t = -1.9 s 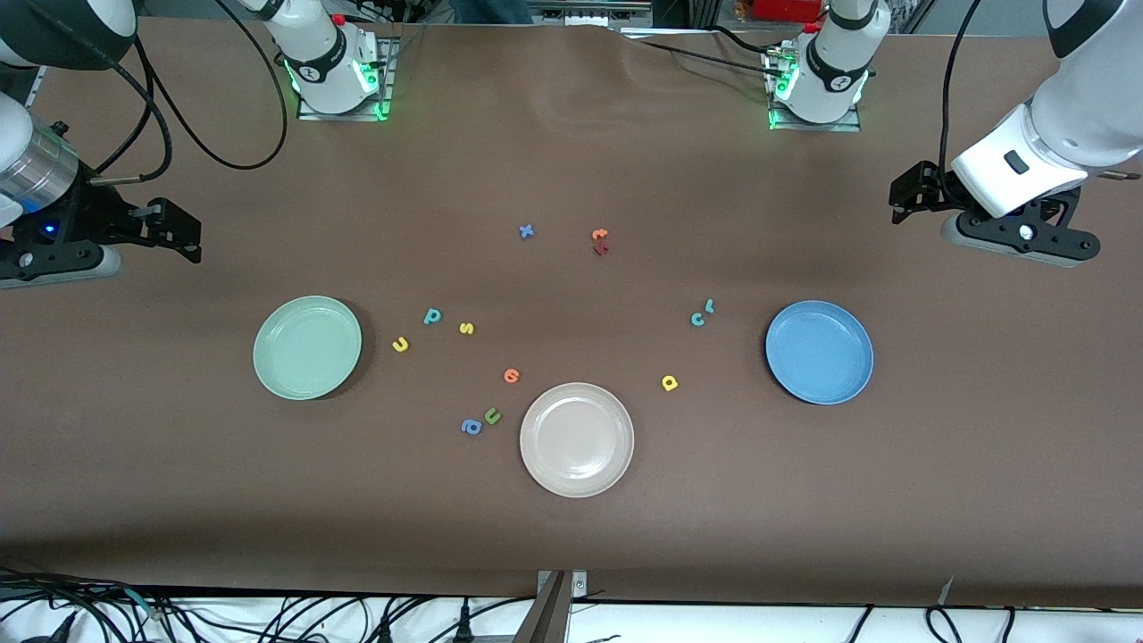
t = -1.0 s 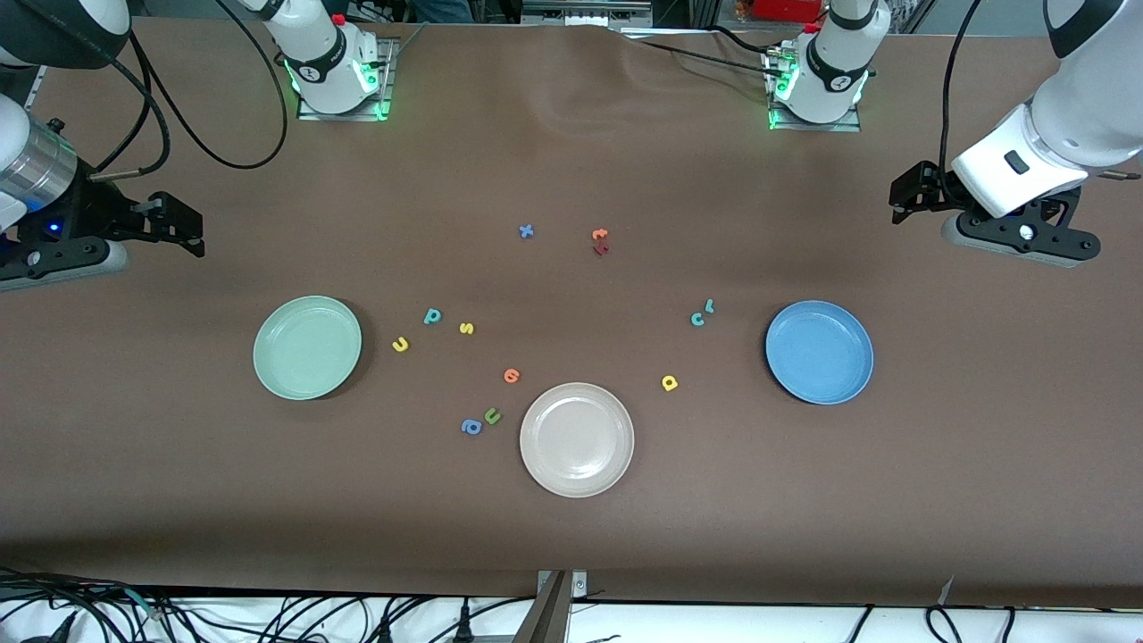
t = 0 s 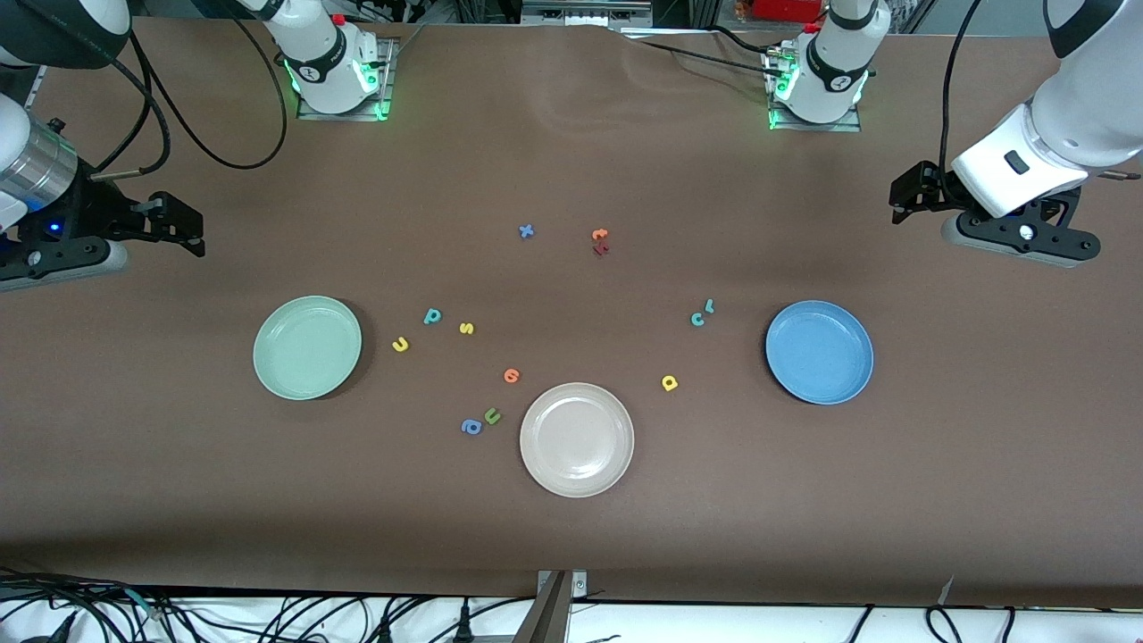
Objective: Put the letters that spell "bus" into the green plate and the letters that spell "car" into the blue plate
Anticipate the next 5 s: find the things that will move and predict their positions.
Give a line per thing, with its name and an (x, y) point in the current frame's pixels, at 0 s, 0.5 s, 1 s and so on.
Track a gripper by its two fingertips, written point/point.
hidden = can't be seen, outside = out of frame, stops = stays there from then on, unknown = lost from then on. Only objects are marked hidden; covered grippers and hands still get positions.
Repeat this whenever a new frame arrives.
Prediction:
robot's right gripper: (126, 265)/(200, 251) (126, 265)/(200, 251) (126, 265)/(200, 251) (126, 265)/(200, 251) (126, 265)/(200, 251) (126, 265)/(200, 251) (126, 265)/(199, 252) (124, 268)/(198, 254) (129, 278)/(204, 264) (135, 279)/(210, 263) (108, 280)/(184, 268)

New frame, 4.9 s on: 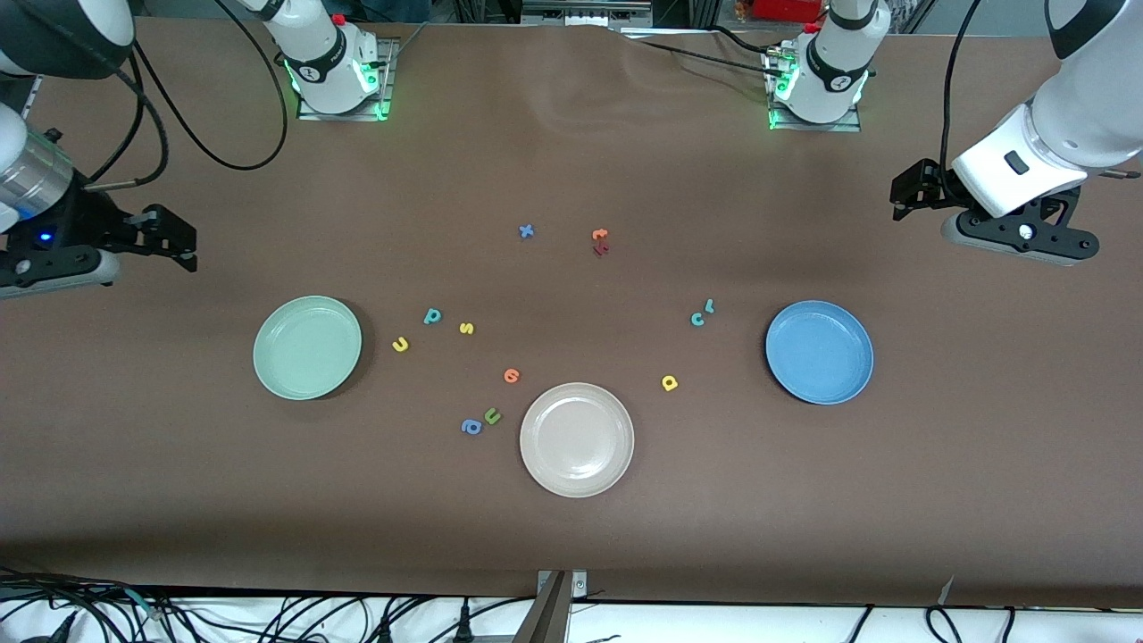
robot's left gripper: (899, 213)/(970, 228) (899, 212)/(970, 227) (899, 212)/(970, 227) (899, 212)/(970, 227) (899, 212)/(970, 227) (899, 212)/(970, 227) (899, 212)/(970, 227) (899, 212)/(970, 227) (889, 210)/(959, 227) (818, 237)/(880, 259) (712, 331)/(764, 356)
robot's right gripper: (115, 280)/(192, 267) (116, 280)/(192, 267) (130, 280)/(205, 265) (131, 280)/(207, 265) stops

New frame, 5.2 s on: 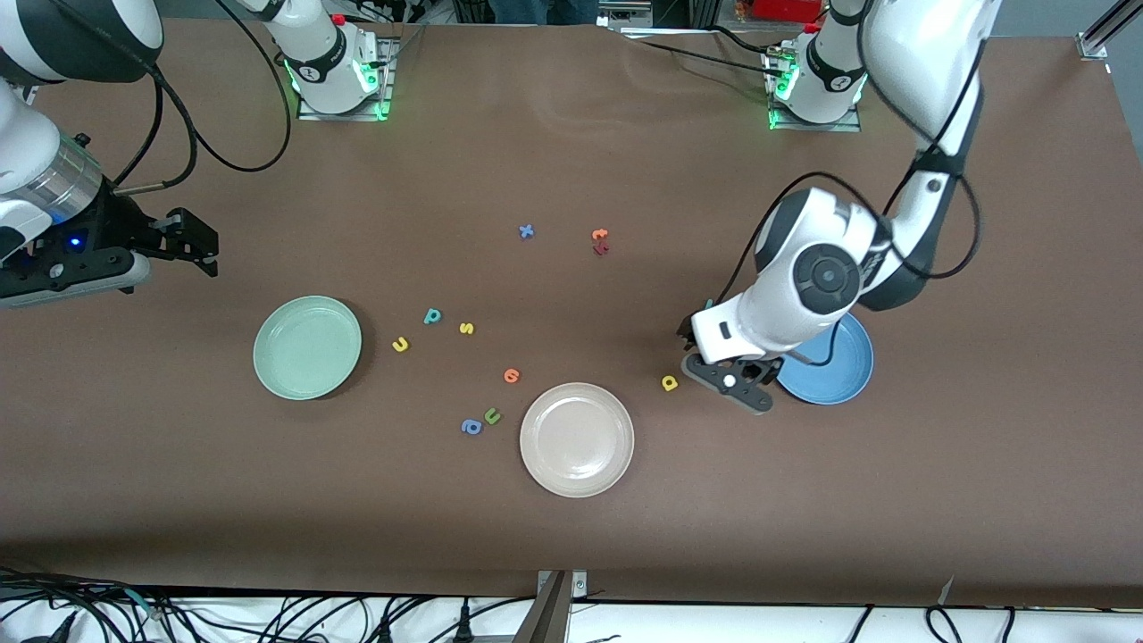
yellow letter a: (670, 382) hidden hidden hidden hidden hidden hidden hidden hidden (788, 338) (788, 338)
robot's left gripper: (690, 345)/(738, 372) (657, 362)/(693, 397) (651, 365)/(683, 401) (660, 376)/(673, 393) (673, 380)/(683, 391) (760, 354)/(771, 365) (782, 337)/(795, 347) (754, 326)/(791, 355) (695, 311)/(737, 334) (682, 311)/(722, 333) (687, 313)/(718, 330)
robot's right gripper: (136, 287)/(212, 272) (147, 284)/(220, 269) (216, 304)/(280, 289) (333, 325)/(385, 299) (350, 373)/(390, 337) (362, 366)/(401, 335) (374, 368)/(411, 340) (388, 361)/(424, 337) (388, 359)/(423, 335) (389, 357)/(417, 338) (394, 353)/(408, 344)

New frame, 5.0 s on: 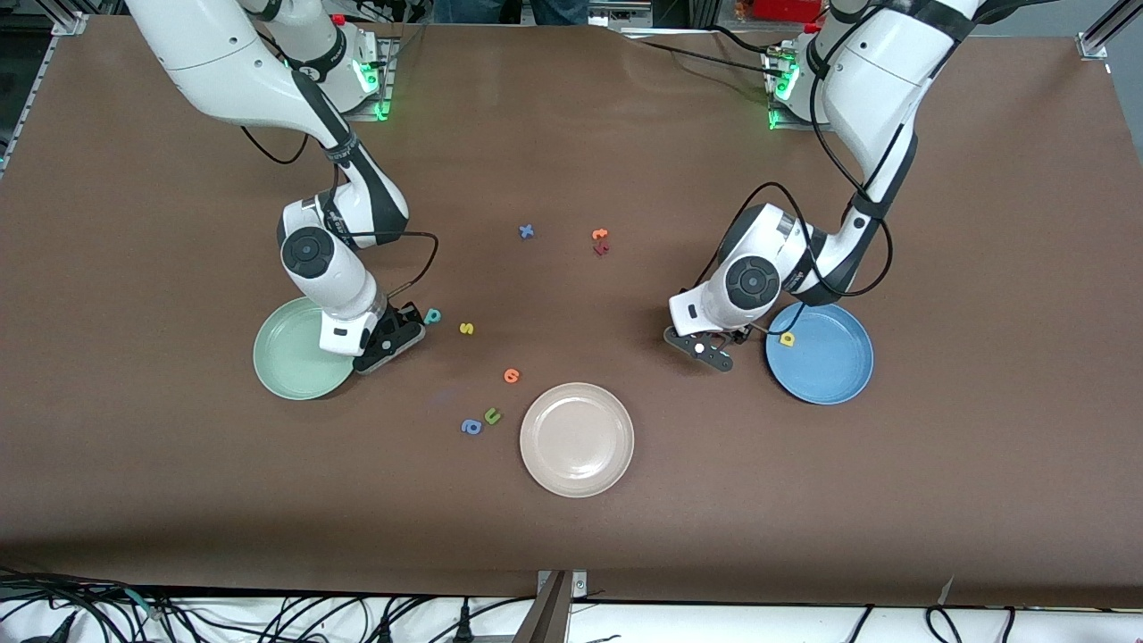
robot's left gripper: (687, 313)/(719, 331) (694, 318)/(707, 325) (705, 321)/(717, 327) (788, 337)/(801, 345) (752, 320)/(791, 346) (701, 299)/(743, 320) (697, 297)/(720, 307) (701, 302)/(714, 307) (717, 304)/(725, 307) (809, 332)/(817, 336) (806, 330)/(832, 344)
robot's right gripper: (394, 353)/(408, 343) (389, 352)/(403, 343) (338, 350)/(352, 340) (307, 355)/(328, 340) (300, 358)/(341, 331) (372, 334)/(418, 319) (397, 316)/(438, 318) (408, 318)/(442, 325) (412, 318)/(443, 324) (426, 321)/(438, 323) (400, 323)/(413, 323)

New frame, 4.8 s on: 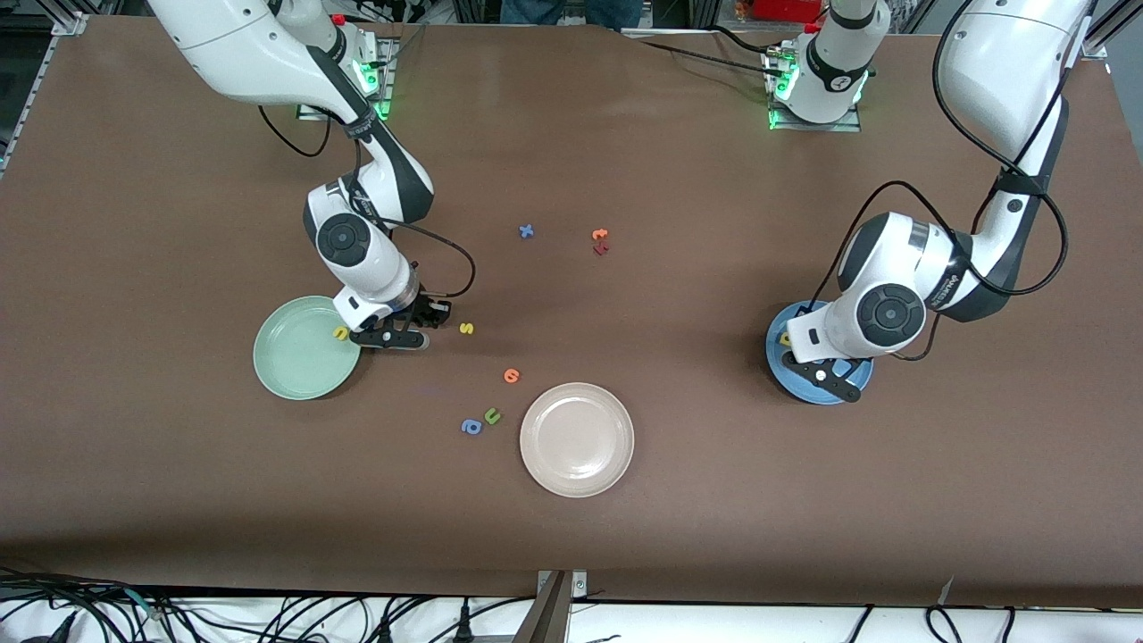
robot's left gripper: (816, 333)/(829, 340) (798, 326)/(844, 351) (830, 298)/(890, 323) (900, 242)/(972, 257) (922, 235)/(993, 239) stops
robot's right gripper: (423, 323)/(435, 324) (329, 332)/(342, 329) (295, 335)/(310, 331) (286, 337)/(328, 327) (396, 318)/(442, 317) (445, 321)/(488, 322) (439, 330)/(480, 333) (444, 332)/(480, 334) (461, 335)/(475, 335) (403, 345)/(418, 343) (329, 351)/(345, 347)

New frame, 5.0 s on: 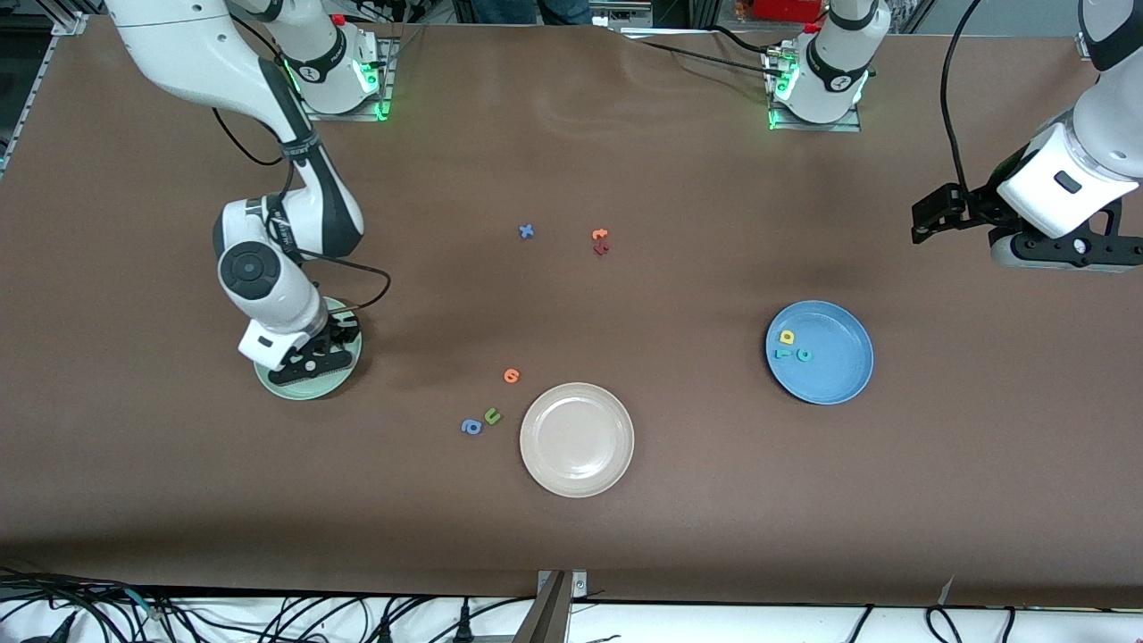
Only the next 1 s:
robot's right gripper: (325, 352)/(341, 347) (283, 356)/(319, 346) (246, 323)/(301, 311)

